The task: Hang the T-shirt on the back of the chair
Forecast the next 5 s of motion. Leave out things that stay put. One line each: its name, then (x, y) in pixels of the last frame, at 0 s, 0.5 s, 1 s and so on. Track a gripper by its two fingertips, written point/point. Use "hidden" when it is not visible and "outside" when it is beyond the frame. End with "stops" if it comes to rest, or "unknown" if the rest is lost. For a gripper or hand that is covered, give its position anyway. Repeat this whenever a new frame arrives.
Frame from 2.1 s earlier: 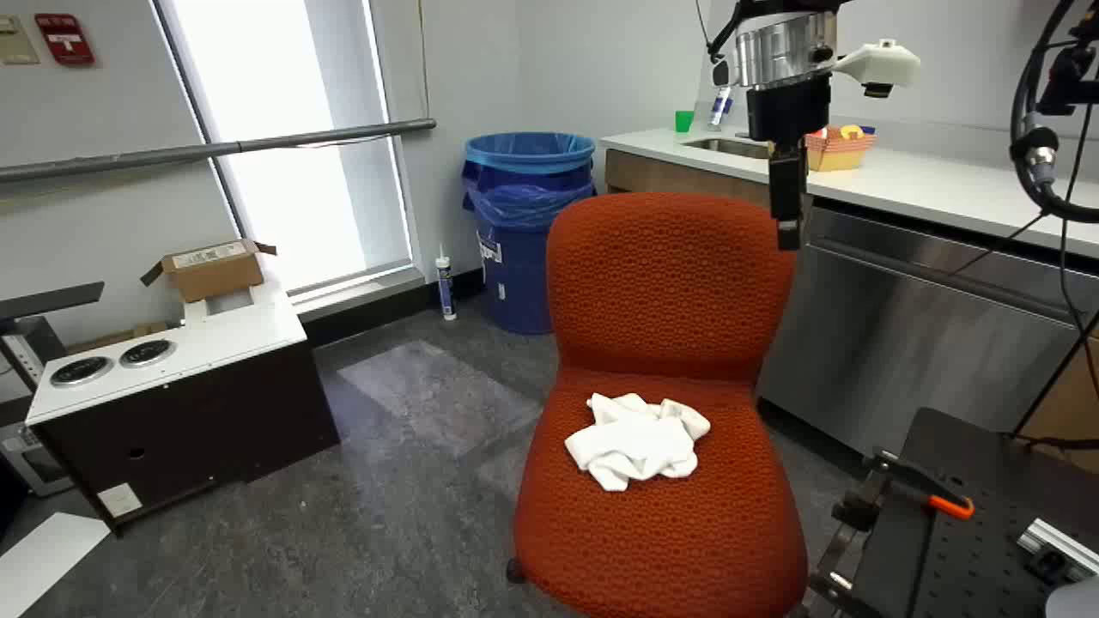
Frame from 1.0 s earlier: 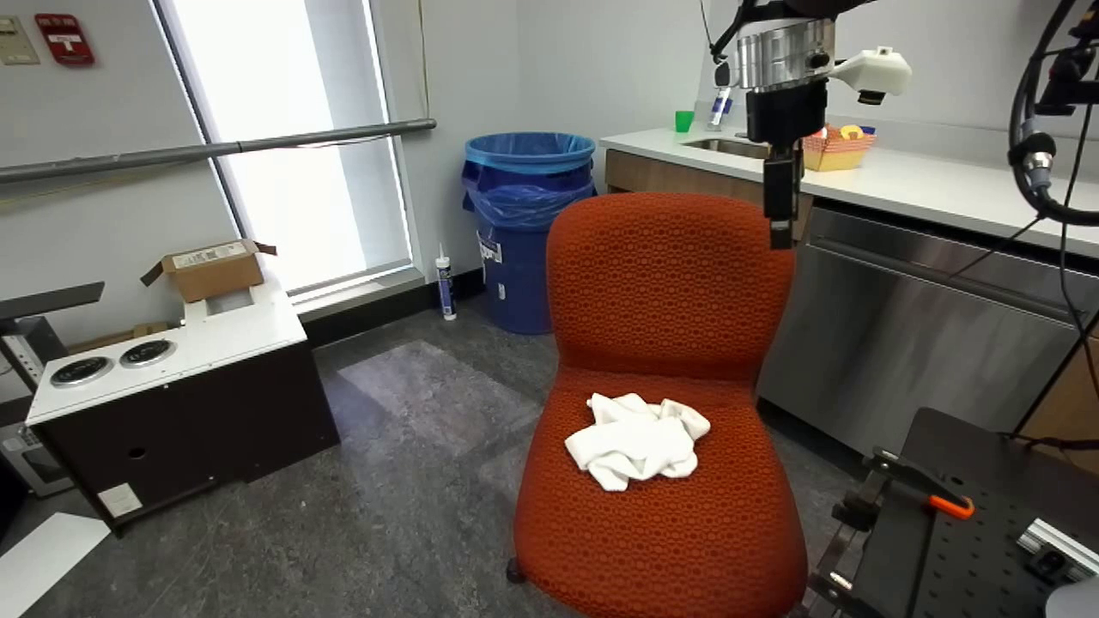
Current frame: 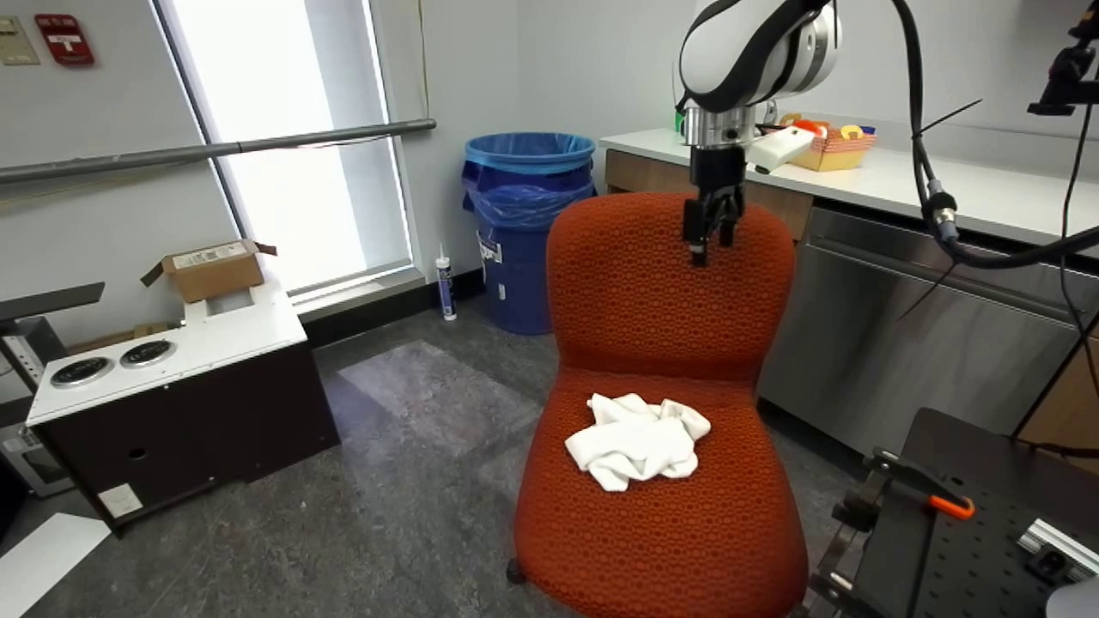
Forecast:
gripper: (727, 245)/(702, 264) (721, 247)/(696, 266) (721, 246)/(696, 265) (719, 250)/(694, 269) (687, 309)/(663, 332) (668, 374)/(643, 396) (659, 402)/(632, 423) (661, 429)/(635, 449) (648, 432)/(638, 439) (634, 415)/(634, 415) (627, 388)/(627, 388)

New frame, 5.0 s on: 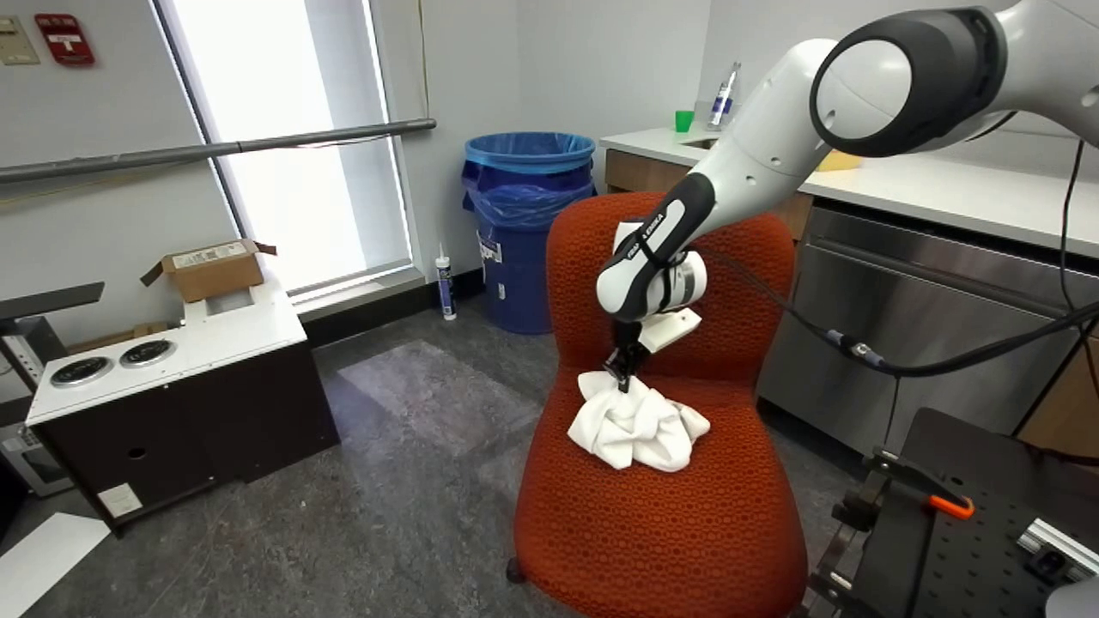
white T-shirt: (634, 424) (636, 422) (635, 428) (635, 429) (635, 429) (635, 430) (636, 431) (638, 432) (638, 430) (636, 411) (633, 371)
gripper: (627, 388)/(627, 388) (630, 354)/(630, 354) (631, 310)/(631, 310) (656, 331)/(638, 342) (660, 380)/(636, 402) (656, 397)/(633, 422) (648, 412)/(633, 430) (642, 418)/(641, 419) (643, 417)/(643, 417) (629, 381)/(629, 381) (616, 323)/(616, 323)

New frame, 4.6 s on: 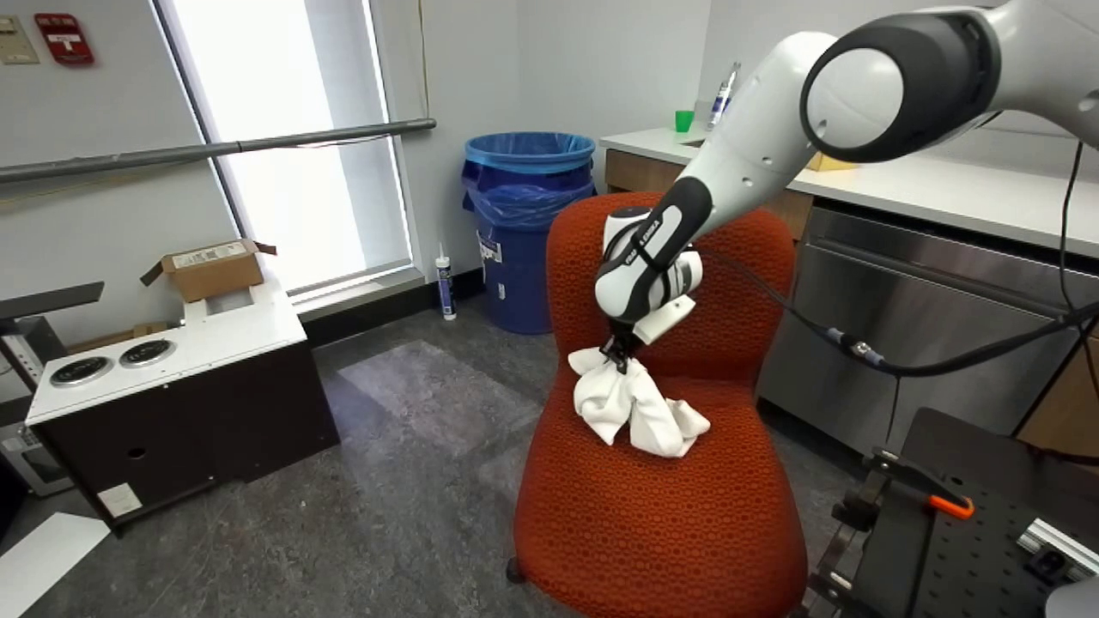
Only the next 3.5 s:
white T-shirt: (635, 405) (632, 362) (631, 318) (641, 287) (657, 264) (672, 250) (678, 250) (677, 284)
gripper: (626, 369)/(626, 369) (617, 311)/(617, 311) (625, 256)/(625, 256) (644, 214)/(644, 214) (668, 178)/(668, 178) (693, 143)/(693, 143) (704, 143)/(704, 143) (717, 140)/(695, 140)

